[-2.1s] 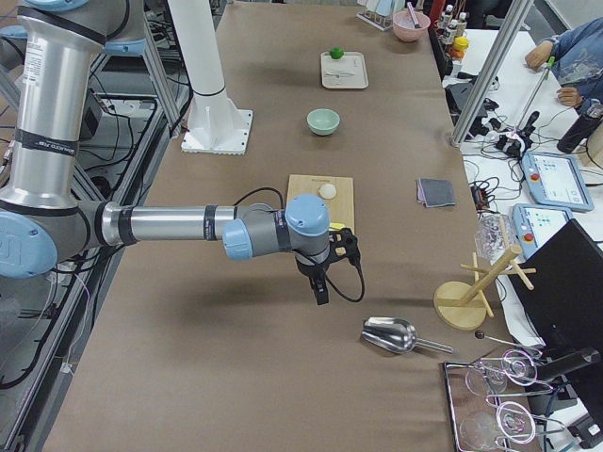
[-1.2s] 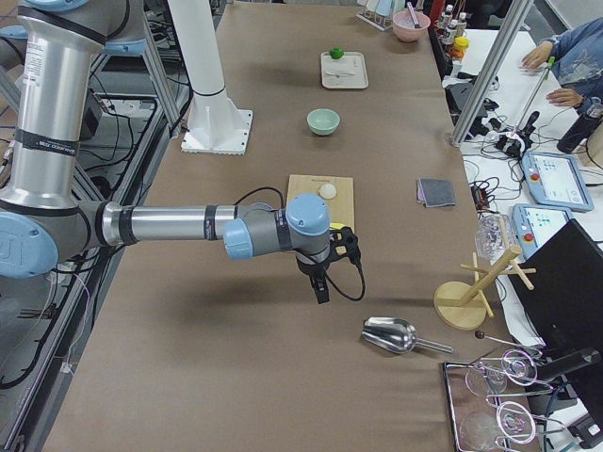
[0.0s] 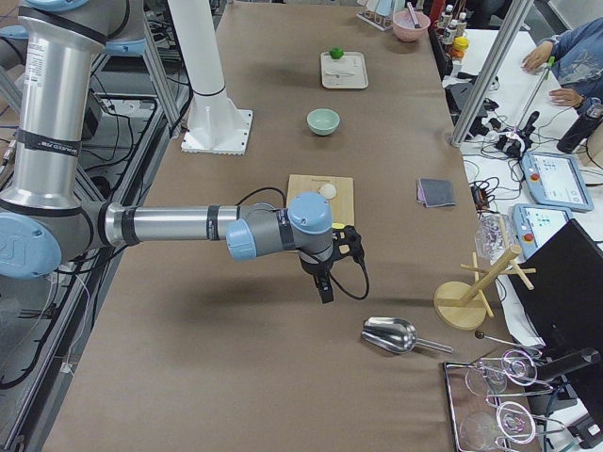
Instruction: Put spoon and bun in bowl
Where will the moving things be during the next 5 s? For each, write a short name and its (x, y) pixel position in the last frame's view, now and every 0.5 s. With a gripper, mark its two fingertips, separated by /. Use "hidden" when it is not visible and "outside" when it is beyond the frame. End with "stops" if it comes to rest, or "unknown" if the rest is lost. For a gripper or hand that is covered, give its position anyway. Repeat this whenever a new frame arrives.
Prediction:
white spoon: (339, 73) (339, 73) (339, 73) (339, 73) (339, 73) (339, 73) (339, 73) (339, 73) (339, 73) (339, 76) (335, 91)
left gripper: (328, 303)/(327, 299) (327, 301)/(326, 297) (330, 292)/(329, 288) (337, 264)/(335, 260) (336, 220)/(335, 215) (333, 198)/(333, 193) (328, 192)/(328, 187) stops
right gripper: outside outside outside outside (348, 52)/(348, 49) (345, 59)/(346, 56) (341, 72)/(342, 68) (343, 75)/(344, 71) (346, 78)/(346, 74) (347, 82)/(347, 78) (341, 94)/(341, 91)

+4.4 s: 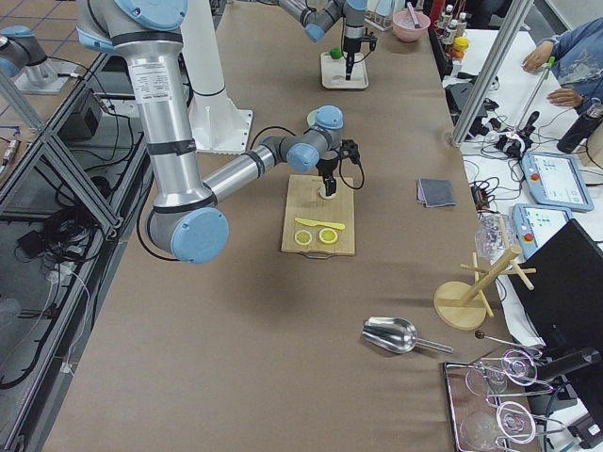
white bun: (328, 191) (328, 191) (328, 191) (327, 177) (327, 149) (326, 122) (323, 123) stops
white spoon: (339, 73) (335, 88) (332, 103) (331, 112) (332, 115) stops
left gripper: (330, 197)/(330, 190) (329, 195)/(329, 189) (328, 194)/(328, 188) (328, 179)/(327, 173) (327, 152)/(327, 147) (327, 125)/(326, 121) (325, 130)/(324, 125) (325, 140)/(324, 134) (337, 201)/(336, 195) (349, 261)/(348, 257) (350, 278)/(349, 274)
right gripper: (348, 80)/(348, 76) (342, 92)/(342, 89) (336, 104)/(336, 101) (336, 99)/(336, 96) (342, 76)/(342, 73) (348, 54)/(348, 52) (349, 48)/(349, 45) (351, 41)/(351, 39) outside outside outside

